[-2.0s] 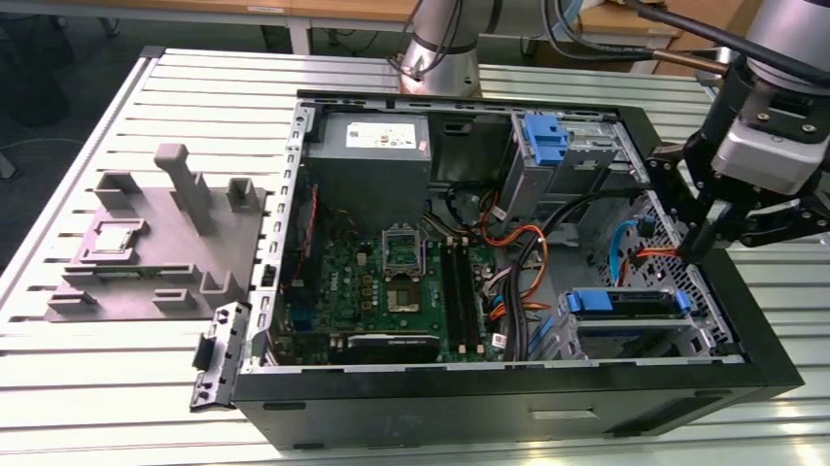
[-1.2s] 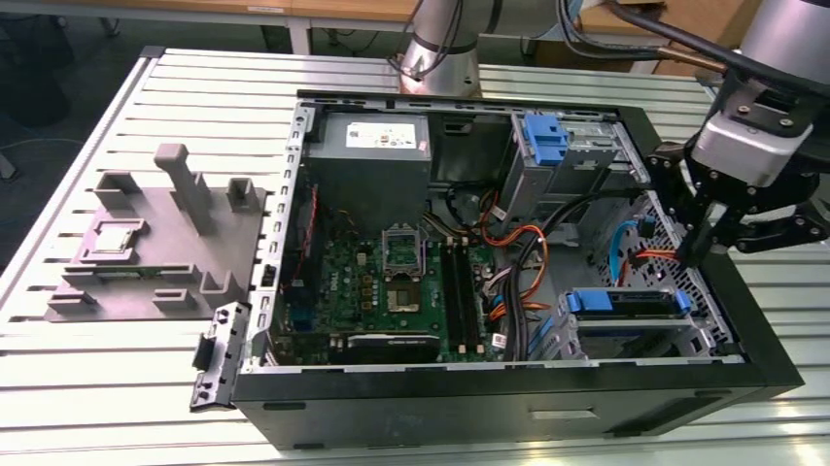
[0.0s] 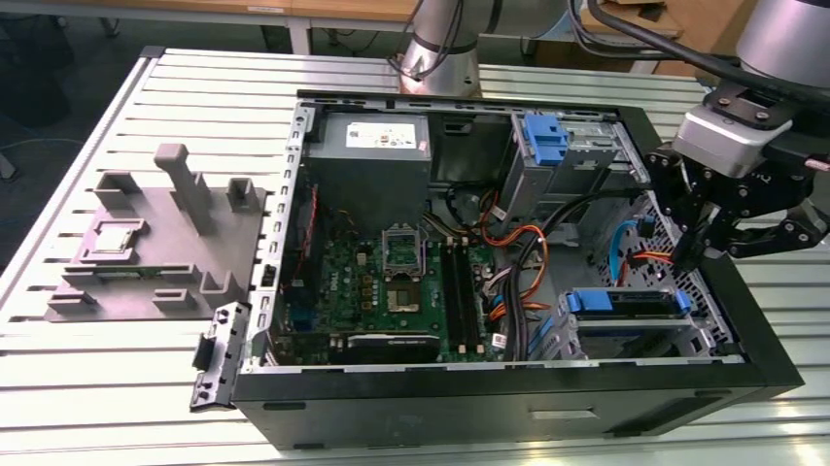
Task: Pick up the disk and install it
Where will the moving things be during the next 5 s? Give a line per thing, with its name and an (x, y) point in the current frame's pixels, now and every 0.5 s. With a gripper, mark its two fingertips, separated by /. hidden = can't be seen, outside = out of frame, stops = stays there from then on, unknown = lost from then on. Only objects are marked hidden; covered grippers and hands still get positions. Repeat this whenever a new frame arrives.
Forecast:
gripper: (685, 259)/(692, 263) (684, 259)/(692, 263) (684, 259)/(692, 263) (684, 259)/(691, 264) (683, 260)/(690, 265) (682, 262)/(689, 267) (681, 264)/(687, 269) (679, 265)/(684, 271) (676, 267)/(681, 273) (673, 269)/(677, 275) (671, 270)/(674, 276)

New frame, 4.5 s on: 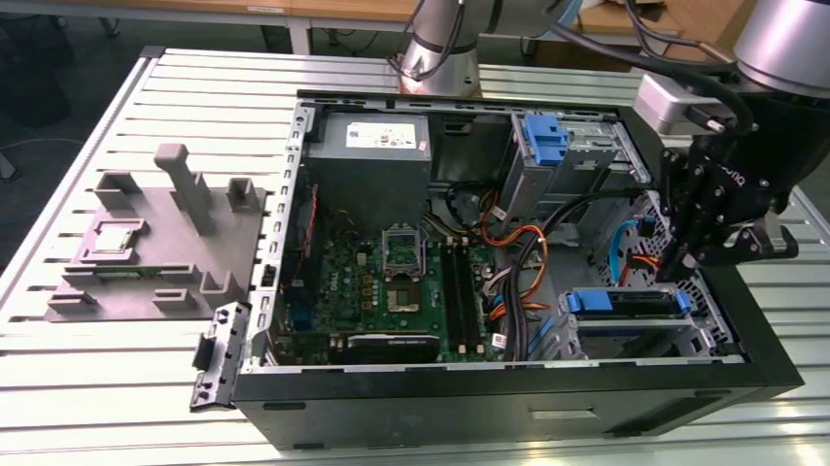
gripper: (673, 269)/(677, 275) (671, 270)/(674, 276) (671, 270)/(674, 276) (666, 267)/(669, 273) (665, 273)/(668, 279) (664, 276)/(668, 282) (660, 275)/(663, 281) (660, 279)/(663, 285) stops

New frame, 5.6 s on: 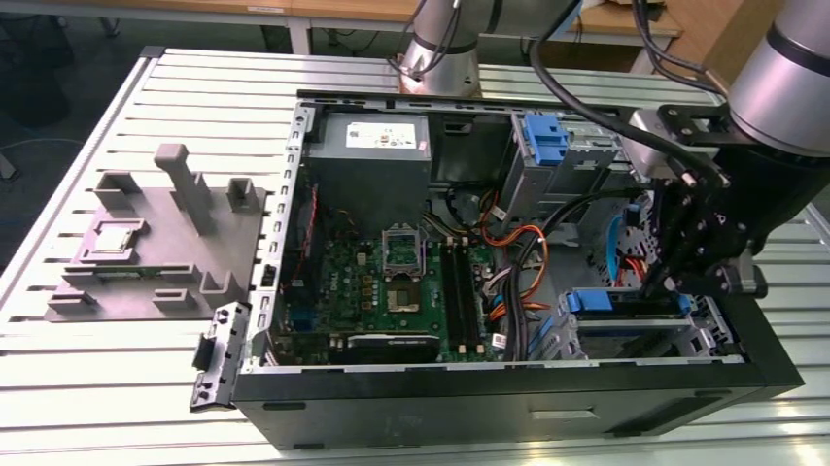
gripper: (657, 286)/(660, 293) (657, 287)/(659, 294) (657, 287)/(660, 294) (660, 278)/(666, 291) (665, 278)/(668, 284) (667, 281)/(667, 281) (666, 281)/(666, 281) (666, 281)/(666, 281) (664, 281)/(664, 281) (652, 281)/(652, 281) (648, 281)/(648, 281)

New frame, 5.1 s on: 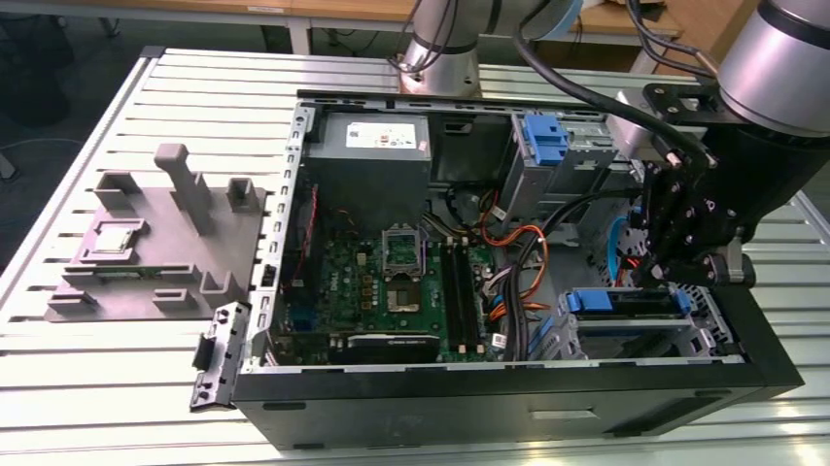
gripper: (647, 281)/(648, 281) (647, 281)/(647, 281) (647, 280)/(647, 281) (646, 279)/(646, 279) (646, 274)/(646, 275) (644, 268)/(644, 268) (641, 259)/(641, 259) (642, 246)/(642, 246) (642, 234)/(642, 234) (641, 223)/(641, 223) (638, 213)/(638, 213)

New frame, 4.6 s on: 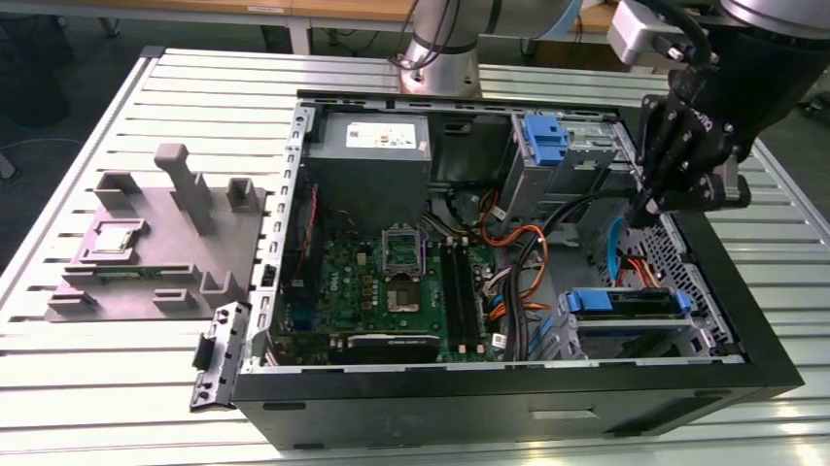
gripper: (640, 220)/(640, 220) (638, 211)/(638, 211) (638, 207)/(638, 207) (639, 206)/(639, 206) (635, 198)/(640, 208) (635, 201)/(641, 212) (633, 208)/(639, 219) (631, 214)/(637, 225) (633, 223)/(635, 227) (634, 230)/(634, 231) (634, 234)/(637, 240)

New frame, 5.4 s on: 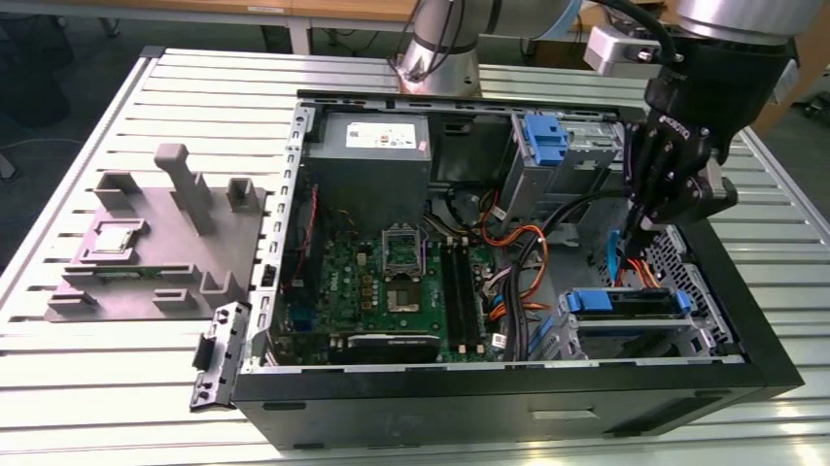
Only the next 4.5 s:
gripper: (635, 239)/(638, 245) (633, 242)/(640, 253) (635, 246)/(641, 255) (637, 250)/(640, 254) (635, 248)/(638, 252) (633, 247)/(636, 252) (632, 250)/(634, 255) (630, 250)/(632, 254) (633, 256)/(635, 262) (637, 265)/(639, 271)

